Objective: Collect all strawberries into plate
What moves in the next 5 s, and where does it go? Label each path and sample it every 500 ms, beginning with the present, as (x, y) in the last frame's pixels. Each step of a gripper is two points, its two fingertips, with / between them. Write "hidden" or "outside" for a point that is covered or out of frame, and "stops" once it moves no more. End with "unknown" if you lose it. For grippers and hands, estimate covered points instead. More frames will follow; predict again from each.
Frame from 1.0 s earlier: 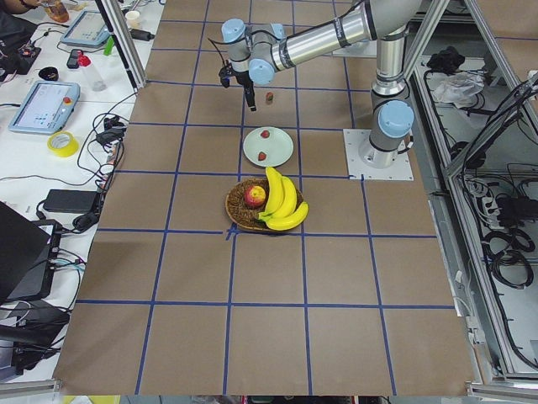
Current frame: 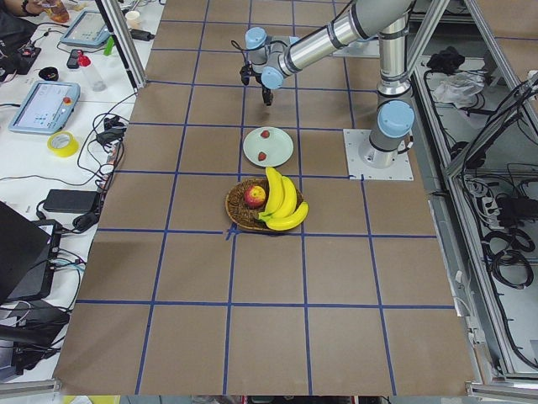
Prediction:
small red strawberry: (269, 98) (269, 98) (262, 102) (255, 106) (253, 116) (259, 133) (260, 143) (256, 146) (253, 148) stops
robot's left gripper: (269, 106)/(269, 91) (269, 105)/(269, 93) (268, 102)/(268, 96) (255, 101)/(255, 95) (251, 126)/(250, 121) (260, 143)/(260, 137) (258, 144)/(258, 133) (240, 124)/(241, 109) (239, 84)/(240, 67) (251, 69)/(252, 52) (256, 68)/(257, 52)

